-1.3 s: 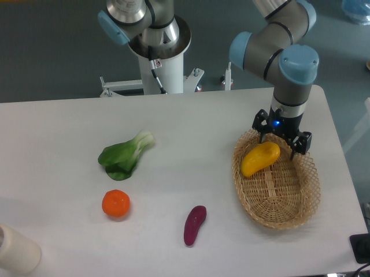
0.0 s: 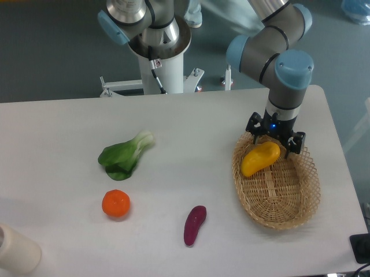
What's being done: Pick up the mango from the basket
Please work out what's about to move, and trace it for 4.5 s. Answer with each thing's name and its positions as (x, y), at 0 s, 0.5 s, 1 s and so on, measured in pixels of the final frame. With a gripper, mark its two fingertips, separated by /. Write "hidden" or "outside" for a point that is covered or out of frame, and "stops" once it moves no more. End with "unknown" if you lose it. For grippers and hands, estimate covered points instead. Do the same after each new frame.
yellow mango: (260, 159) (260, 159) (260, 159) (260, 159) (259, 159) (260, 161) (264, 164) (265, 168) (252, 178) (239, 178)
gripper: (285, 155)/(256, 142) (282, 160)/(254, 145) (278, 159)/(252, 144) (278, 161)/(252, 145) (275, 163)/(253, 149) (272, 162)/(255, 152) (273, 162)/(260, 154) (282, 164)/(268, 156) (264, 176)/(247, 169) (249, 177)/(232, 170)

